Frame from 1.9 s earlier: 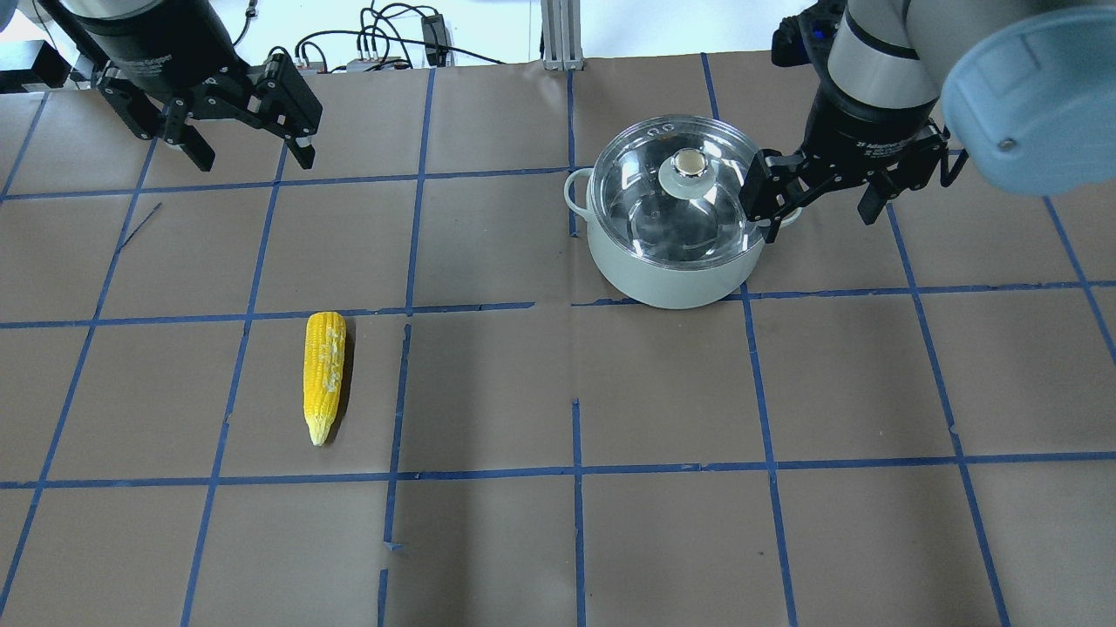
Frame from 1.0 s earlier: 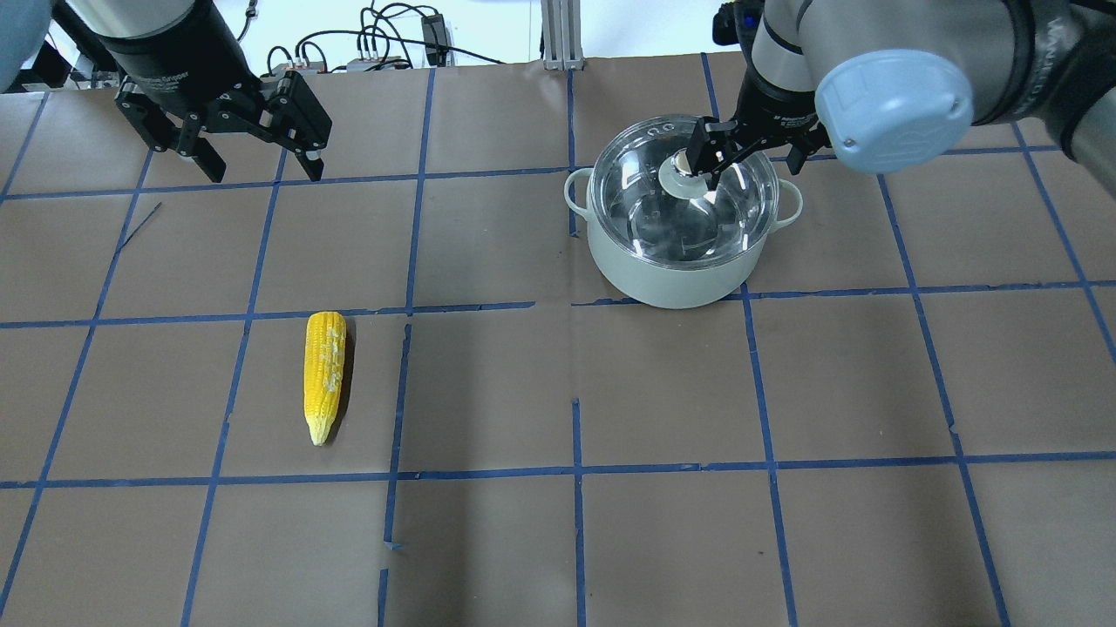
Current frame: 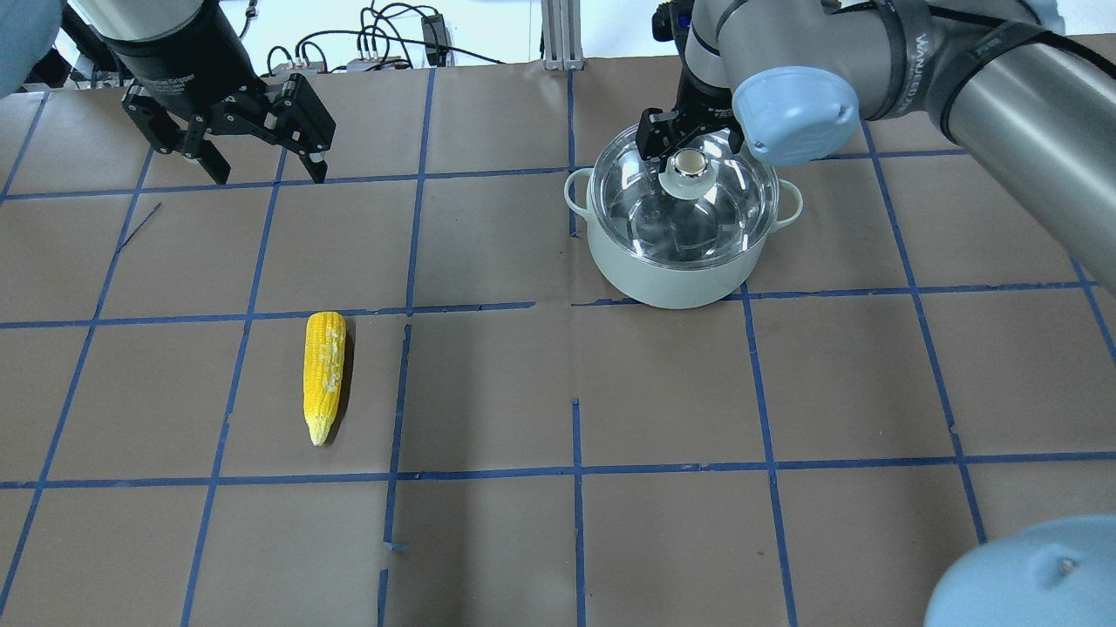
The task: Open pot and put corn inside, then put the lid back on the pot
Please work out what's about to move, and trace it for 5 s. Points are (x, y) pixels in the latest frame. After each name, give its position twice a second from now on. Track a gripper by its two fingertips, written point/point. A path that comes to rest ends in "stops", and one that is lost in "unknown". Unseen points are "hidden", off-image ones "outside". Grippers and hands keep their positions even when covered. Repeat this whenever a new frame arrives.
glass pot lid: (682, 190) (682, 190) (682, 190) (686, 185) (735, 183) (788, 219) (812, 236) (832, 251) stops
yellow corn cob: (323, 374) (323, 374) (323, 374) (323, 374) (323, 374) (323, 374) (323, 374) (323, 374) (341, 360) (397, 319) (494, 265)
robot's left gripper: (229, 177)/(319, 176) (229, 177)/(319, 176) (230, 177)/(319, 177) (228, 175)/(318, 175) (226, 195)/(310, 197) (255, 269)/(326, 269) (283, 331)/(346, 332) (296, 355)/(353, 355) (316, 349)/(342, 349) (394, 289)/(412, 288) (524, 211)/(541, 209)
robot's right gripper: (660, 171)/(727, 156) (655, 179)/(715, 165) (663, 181)/(703, 171) (671, 174)/(707, 165) (715, 159)/(759, 148) (797, 207)/(845, 199) (812, 227)/(860, 220) stops

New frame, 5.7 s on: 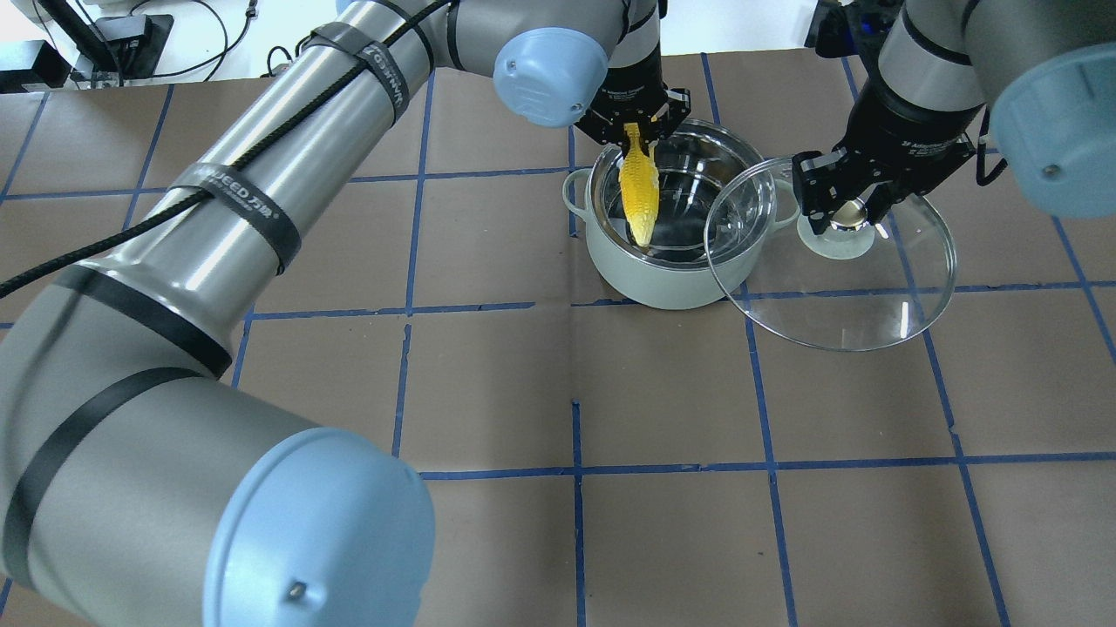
glass pot lid: (832, 251) (832, 251) (828, 245) (821, 237) (750, 197) (711, 171) (697, 179) (689, 183) (683, 186) stops
yellow corn cob: (638, 183) (645, 180) (664, 191) (692, 211) stops
robot's left gripper: (631, 154)/(646, 153) (629, 152)/(655, 151) (584, 142)/(650, 139) (480, 125)/(549, 127) (311, 172)/(388, 173) (238, 197)/(325, 195) (243, 202)/(331, 199) stops
robot's right gripper: (813, 232)/(861, 224) (813, 232)/(861, 224) (813, 232)/(861, 224) (804, 217)/(852, 210) (733, 173)/(777, 166) (696, 152)/(736, 144) (683, 163)/(720, 156) (672, 170)/(708, 163) (669, 174)/(705, 167) (669, 171)/(705, 164) (663, 164)/(710, 155)

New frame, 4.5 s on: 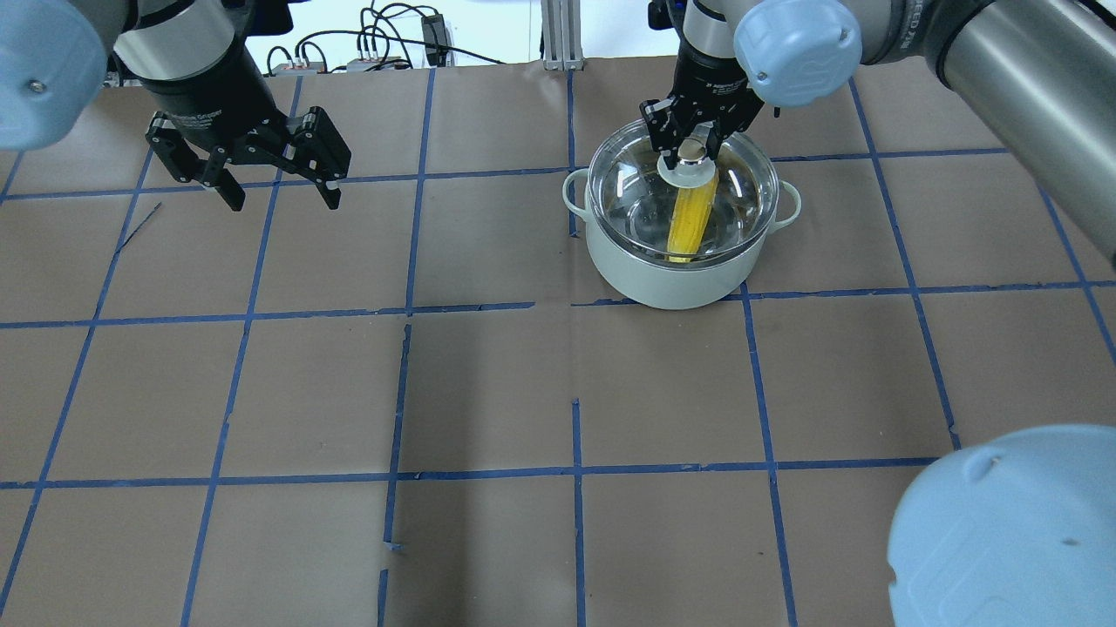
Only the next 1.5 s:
robot's right gripper: (669, 171)/(705, 163) (663, 164)/(710, 155) (668, 161)/(738, 147) (753, 211)/(837, 199)

